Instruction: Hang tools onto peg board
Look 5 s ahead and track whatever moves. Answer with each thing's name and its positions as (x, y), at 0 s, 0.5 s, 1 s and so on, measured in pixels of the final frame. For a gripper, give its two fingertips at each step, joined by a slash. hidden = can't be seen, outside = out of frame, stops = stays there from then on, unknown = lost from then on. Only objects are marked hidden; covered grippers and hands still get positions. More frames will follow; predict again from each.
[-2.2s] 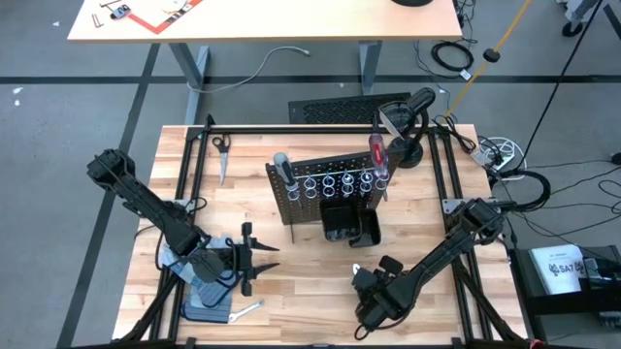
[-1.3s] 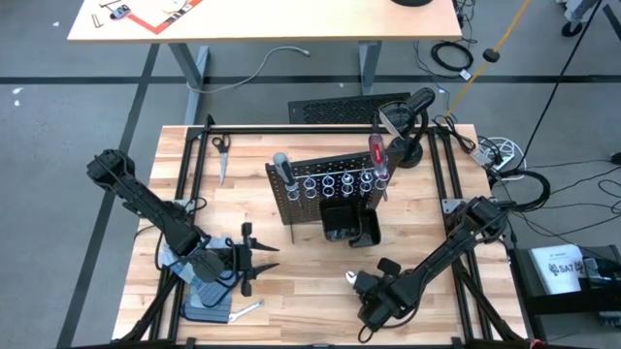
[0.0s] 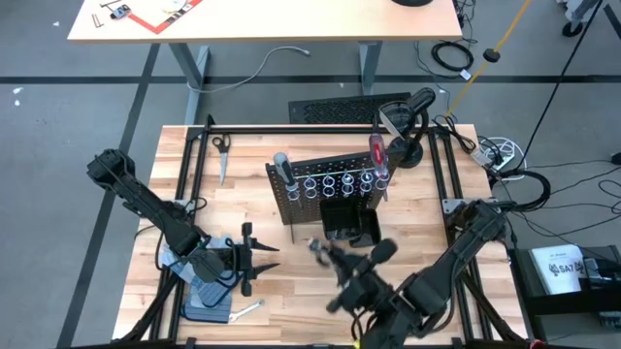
black-handled pliers: (331, 261) (310, 205) (312, 186) (314, 168) (314, 166) (313, 166) (312, 168) (310, 172) stops
robot's left gripper: (280, 251)/(279, 264) (279, 251)/(279, 264) (279, 250)/(279, 264) (279, 250)/(279, 264) (279, 252)/(279, 265) (279, 252)/(279, 266) (279, 252)/(279, 266) (279, 252)/(279, 266) (280, 257)/(279, 271) (248, 186)/(250, 203) (265, 163)/(264, 186)
robot's right gripper: (328, 247)/(329, 246) (314, 195)/(316, 194) (288, 211)/(289, 209) (322, 144)/(323, 143) (314, 160)/(316, 159) (316, 162)/(317, 161) (320, 161)/(320, 161) (316, 169)/(316, 169) (314, 195)/(318, 190) (329, 258)/(339, 245) (328, 263)/(337, 250)

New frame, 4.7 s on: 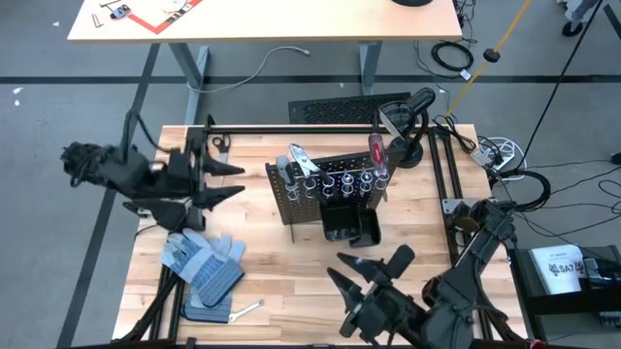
robot's left gripper: (247, 170)/(247, 187) (274, 139)/(276, 169) (302, 120)/(305, 141) (296, 119)/(298, 134) (291, 137)/(292, 152) (295, 137)/(294, 153) (304, 147)/(304, 157) (304, 153)/(304, 156) stops
robot's right gripper: (330, 266)/(339, 253) (328, 263)/(337, 251) (327, 263)/(336, 251) (328, 264)/(336, 251) (328, 264)/(336, 251) (328, 264)/(336, 251) (328, 264)/(336, 251) (328, 264)/(336, 251) (327, 264)/(336, 251) (327, 264)/(336, 251) (321, 248)/(330, 236)

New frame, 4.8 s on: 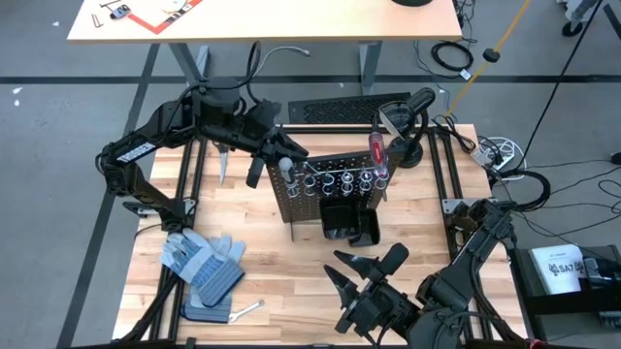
black-handled pliers: (312, 172) (312, 172) (312, 172) (312, 171) (310, 172) (303, 174) (297, 174) (297, 174) (298, 174) stops
grey-handled screwdriver: (290, 183) (290, 183) (290, 183) (289, 182) (287, 183) (282, 183) (275, 182) stops
red-handled screwdriver: (380, 165) (380, 165) (380, 165) (380, 164) (379, 164) (373, 168) (367, 169) stops
robot's left gripper: (306, 154)/(305, 157) (307, 154)/(306, 157) (306, 154)/(306, 157) (306, 153)/(306, 156) (306, 154)/(305, 157) (295, 155)/(294, 159) stops
robot's right gripper: (327, 262)/(335, 249) (317, 216)/(327, 206) (313, 177)/(323, 168) (315, 167)/(322, 160) (312, 171)/(320, 165) (305, 203)/(313, 194) (299, 222)/(306, 213) (306, 192)/(313, 184) (299, 176)/(306, 168) (302, 166)/(306, 162) (302, 166)/(304, 164)

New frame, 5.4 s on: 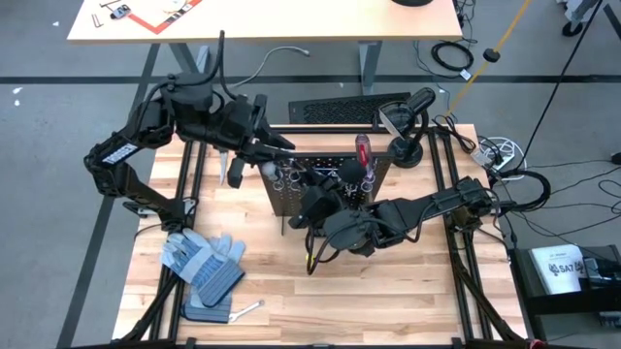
robot's left gripper: (294, 148)/(292, 155) (269, 127)/(268, 135) (272, 137)/(272, 146) (280, 149)/(278, 163) (284, 154)/(281, 169) (290, 158)/(289, 163) stops
robot's right gripper: (302, 166)/(304, 164) (302, 167)/(304, 165) (302, 168)/(304, 166) (302, 170)/(304, 168) (302, 170)/(304, 168) (302, 169)/(304, 167) (301, 170)/(303, 168) (299, 171)/(301, 169) (292, 180)/(302, 169) (293, 176)/(300, 169) (295, 169)/(297, 167)

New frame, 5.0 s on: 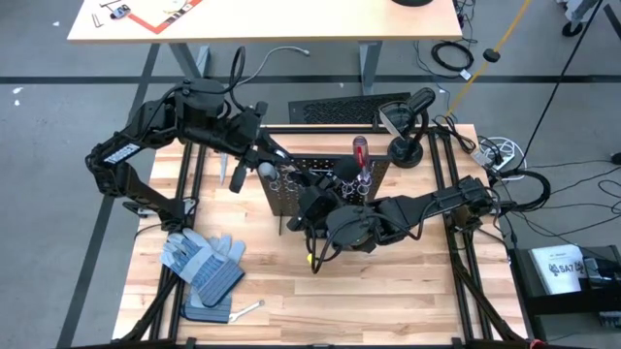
grey-handled screwdriver: (273, 183) (271, 181) (269, 178) (268, 178) (268, 178) (268, 177) (270, 168) stops
robot's left gripper: (292, 157)/(291, 162) (265, 132)/(263, 152) (245, 150)/(244, 168) (257, 158)/(257, 175) (275, 166)/(275, 180) (279, 179)/(278, 184) stops

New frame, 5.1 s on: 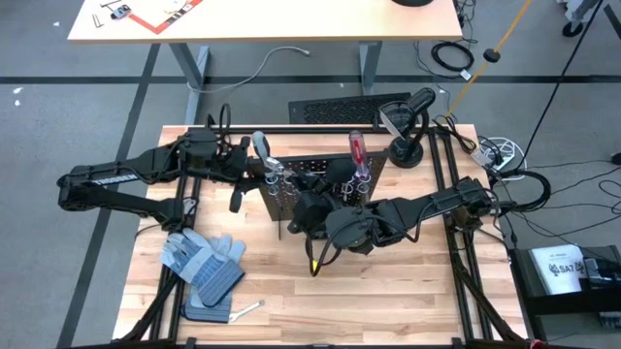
robot's right gripper: (291, 172)/(294, 168) (294, 169)/(296, 167) (292, 170)/(294, 168) (289, 171)/(290, 170) (290, 168)/(291, 166) (290, 167)/(291, 165) (289, 164)/(291, 163) (290, 160)/(291, 158) (291, 156)/(292, 154) stops

